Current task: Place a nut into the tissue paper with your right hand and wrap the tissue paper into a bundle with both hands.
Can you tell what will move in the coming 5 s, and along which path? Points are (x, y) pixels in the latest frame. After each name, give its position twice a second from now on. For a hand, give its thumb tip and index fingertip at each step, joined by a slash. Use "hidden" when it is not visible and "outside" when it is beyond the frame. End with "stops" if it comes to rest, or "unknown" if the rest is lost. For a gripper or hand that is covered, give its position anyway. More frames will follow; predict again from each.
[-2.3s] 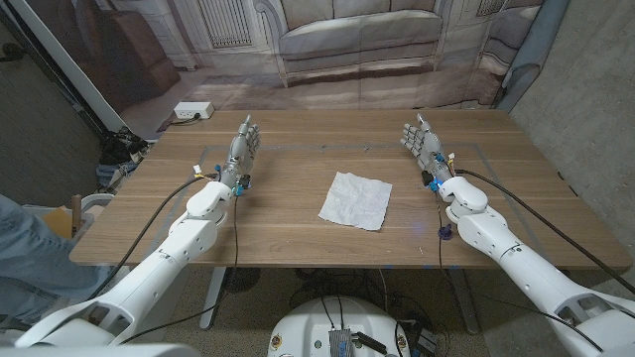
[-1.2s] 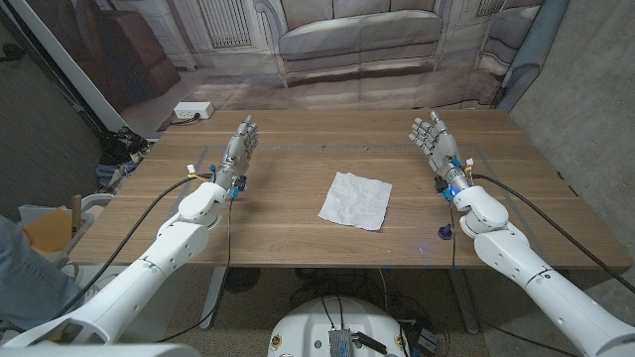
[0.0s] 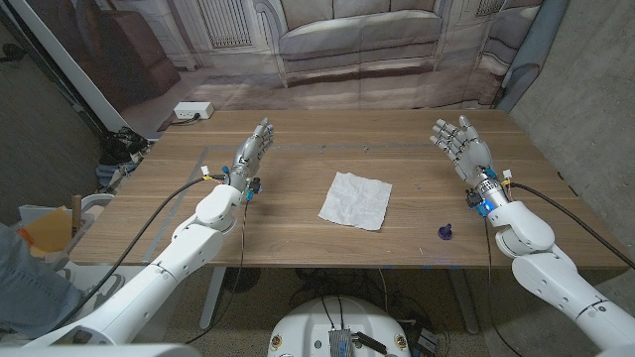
right robot hand: (462, 116)/(439, 121) (463, 122)/(440, 126) (471, 133)/(449, 134) (476, 142)/(459, 142) (474, 150)/(465, 148) (473, 160)/(469, 154) (468, 175)/(469, 163) (462, 189)/(466, 171) (451, 199)/(459, 177) (442, 207)/(449, 184) (439, 216)/(444, 191)

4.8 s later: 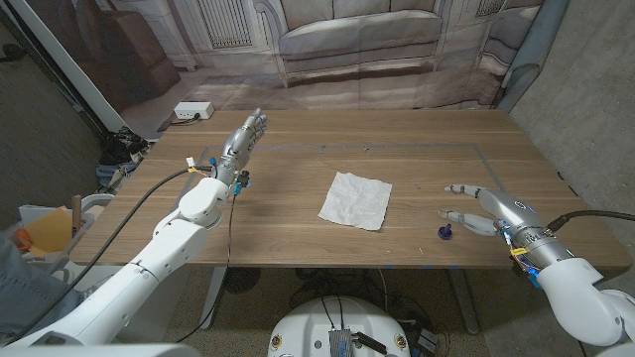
purple plastic nut and bolt: (446, 232) (446, 232) (446, 232) (446, 232) (446, 232) (446, 232) (445, 232) (444, 229) (443, 223) (442, 218) (438, 209)
right robot hand: (440, 213)/(444, 188) (439, 219)/(443, 194) (439, 224)/(442, 199) (440, 231)/(441, 205) (443, 236)/(443, 211) (442, 239)/(444, 218) (441, 240)/(443, 223) (440, 238)/(441, 223) (439, 232)/(441, 217) (438, 226)/(441, 212) (433, 217)/(435, 204)

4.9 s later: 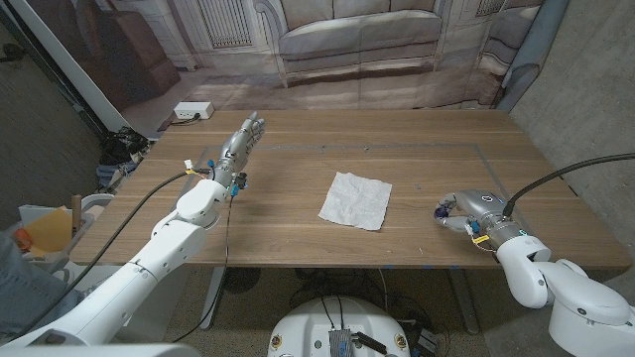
purple plastic nut and bolt: (440, 212) (426, 198) (405, 188) (383, 187) (365, 190) (356, 194) (349, 196) (342, 199) (339, 198) (343, 200) (346, 202)
left robot hand: (255, 112)/(262, 120) (253, 112)/(260, 119) (255, 112)/(263, 118) (254, 114)/(263, 120) (251, 114)/(261, 120) (248, 114)/(258, 119) (245, 113)/(255, 118) stops
right robot hand: (437, 220)/(439, 206) (421, 205)/(423, 193) (401, 197)/(402, 183) (385, 195)/(380, 182) (368, 197)/(362, 185) (358, 200)/(352, 189) (350, 203)/(345, 191) (343, 206)/(337, 194) (341, 206)/(334, 193) (343, 208)/(337, 194) (345, 209)/(340, 195)

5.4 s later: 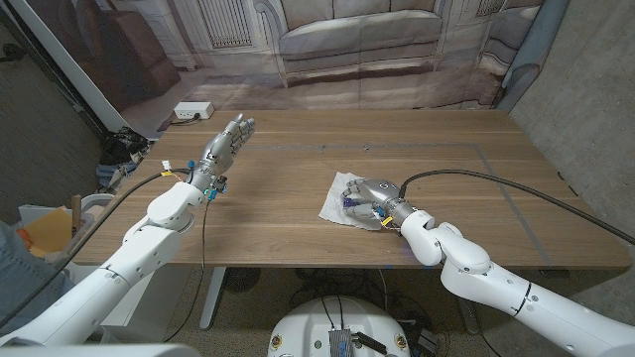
left robot hand: (241, 114)/(253, 119) (248, 120)/(255, 121) (255, 125)/(256, 122) (265, 136)/(262, 128) (280, 155)/(276, 142) (295, 173)/(289, 156) (303, 190)/(298, 169) (311, 203)/(308, 179) (314, 207)/(314, 184) (314, 208)/(316, 184) (315, 212)/(319, 188)
right robot hand: (346, 210)/(342, 195) (348, 209)/(345, 193) (350, 208)/(348, 191) (353, 209)/(351, 191) (356, 214)/(354, 194) (360, 218)/(358, 199) (366, 223)/(364, 203) (368, 227)/(367, 206) (370, 231)/(368, 210) stops

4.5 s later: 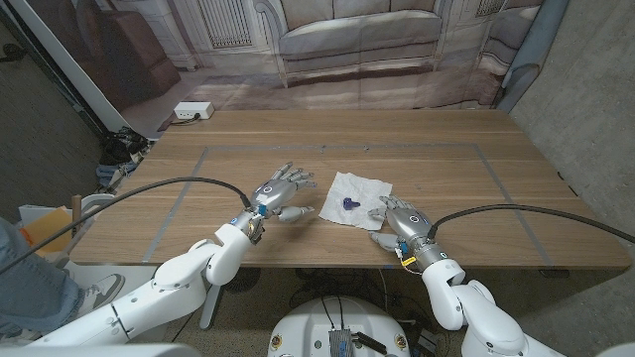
left robot hand: (314, 208)/(316, 184) (315, 212)/(319, 188) (316, 216)/(321, 192) (317, 219)/(323, 196) (318, 220)/(325, 200) (319, 221)/(325, 202) (319, 220)/(325, 204) (319, 219)/(325, 205) (320, 215)/(325, 206) (321, 211)/(323, 204) (321, 207)/(322, 203)

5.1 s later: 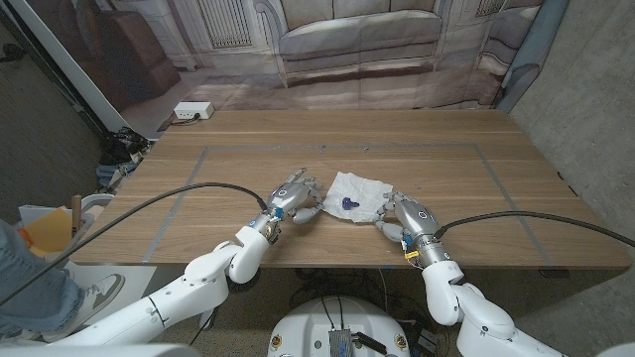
left robot hand: (321, 206)/(321, 202) (323, 199)/(321, 195) (323, 192)/(322, 188) (323, 186)/(323, 182) (324, 178)/(325, 175) (328, 173)/(329, 170) (329, 171)/(330, 167) stops
right robot hand: (376, 222)/(376, 218) (378, 217)/(379, 213) (381, 211)/(383, 206) (384, 206)/(386, 201) (385, 201)/(387, 196) (385, 195)/(387, 191) (387, 195)/(389, 191) (388, 195)/(390, 191) (389, 192)/(391, 188) stops

